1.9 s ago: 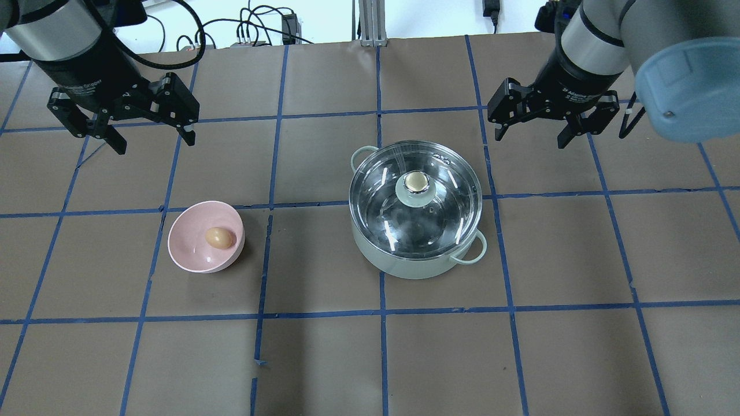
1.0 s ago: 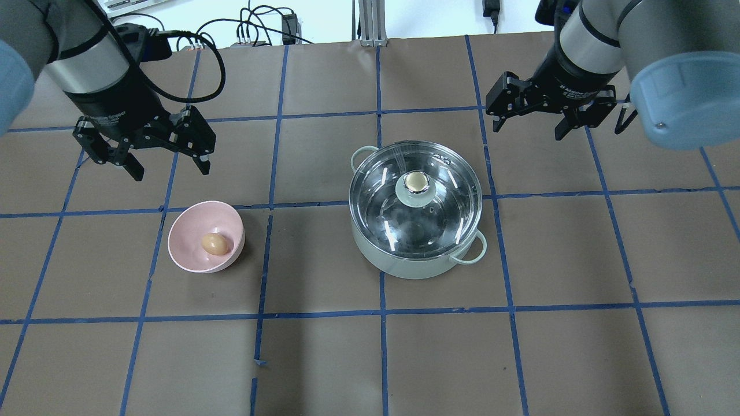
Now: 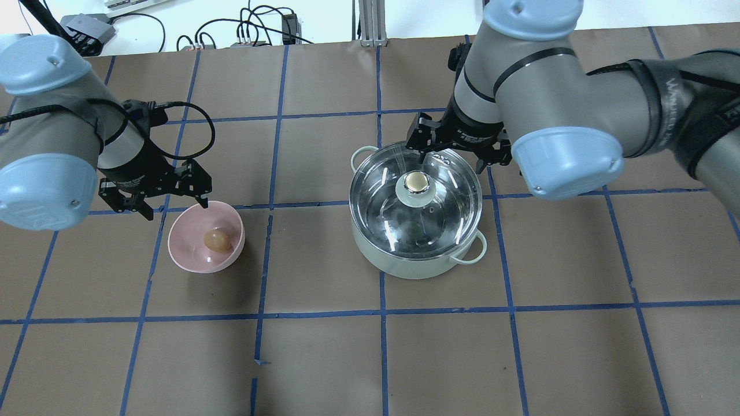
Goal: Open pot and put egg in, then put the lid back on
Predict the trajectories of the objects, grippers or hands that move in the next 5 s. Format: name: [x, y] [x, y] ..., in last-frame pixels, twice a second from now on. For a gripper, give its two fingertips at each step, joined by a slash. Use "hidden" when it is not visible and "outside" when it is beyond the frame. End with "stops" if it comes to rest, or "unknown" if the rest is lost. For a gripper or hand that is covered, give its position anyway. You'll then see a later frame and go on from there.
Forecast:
glass pot lid: [416, 199] [416, 199] [416, 199] [416, 197] [437, 186] [488, 164] [543, 146] [575, 148] [588, 151] stops
robot's left gripper: [155, 216]/[205, 205] [167, 233]/[212, 214] [177, 234]/[220, 213] [180, 235]/[220, 212] [180, 236]/[219, 210] [189, 241]/[224, 215] [192, 248]/[227, 221] [193, 248]/[226, 221] [194, 251]/[227, 224] [198, 254]/[229, 229] [207, 250]/[224, 237]
robot's right gripper: [423, 159]/[475, 169] [409, 172]/[457, 182] [395, 182]/[439, 189] [400, 185]/[428, 190] [407, 172]/[434, 177] [446, 142]/[474, 146] [530, 130]/[558, 131] [573, 134]/[600, 133] [578, 138]/[605, 136] stops

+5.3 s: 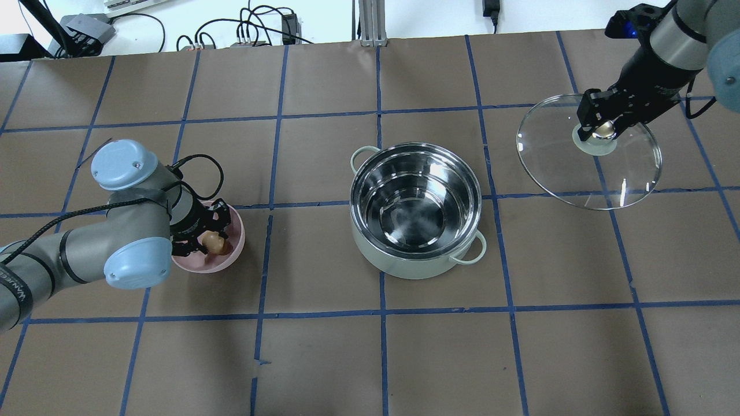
glass pot lid: [590, 151] [592, 150] [596, 151] [600, 151] [602, 151] [598, 150] [593, 148] [588, 147] [582, 146] [548, 150] [476, 162]
brown egg: [213, 243] [211, 233] [237, 204] [266, 173] [348, 171] [384, 180] [393, 190] [388, 193] [383, 197] stops
robot's left gripper: [207, 249]/[224, 236] [204, 241]/[222, 227] [197, 223]/[217, 210] [251, 180]/[273, 167] [343, 168]/[366, 161] [379, 177]/[403, 176] [383, 186]/[406, 187] [358, 163]/[399, 164] [255, 148]/[311, 144] [139, 139]/[207, 129] [121, 124]/[188, 115]
robot's right gripper: [581, 137]/[607, 136] [582, 137]/[609, 135] [585, 136]/[611, 134] [590, 137]/[617, 136] [592, 137]/[620, 136] [589, 135]/[616, 134] [586, 134]/[613, 133] [586, 136]/[612, 134] [578, 133]/[603, 130] [553, 133]/[579, 133] [464, 144]/[492, 145]

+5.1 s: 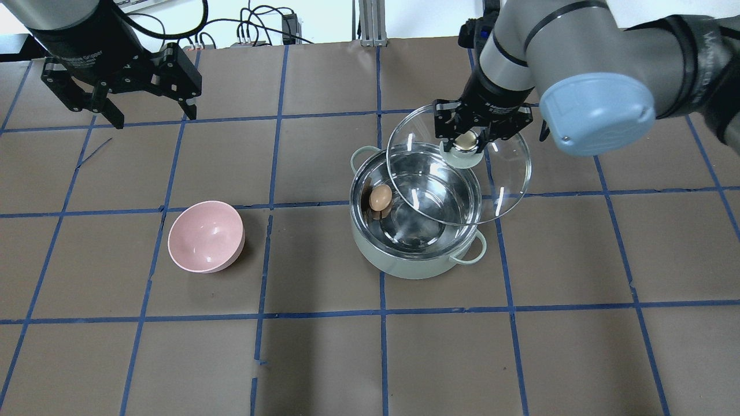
glass pot lid: [459, 164] [419, 174] [415, 185] [419, 193] [418, 195] stops
robot's right gripper: [448, 147]/[476, 148] [401, 157]/[428, 159] [401, 166]/[429, 169] [404, 175]/[432, 178] [403, 178]/[430, 181] [399, 184]/[426, 187] [402, 184]/[429, 186] [400, 182]/[431, 185] [397, 180]/[434, 183] [430, 143]/[469, 146] [477, 124]/[525, 127]

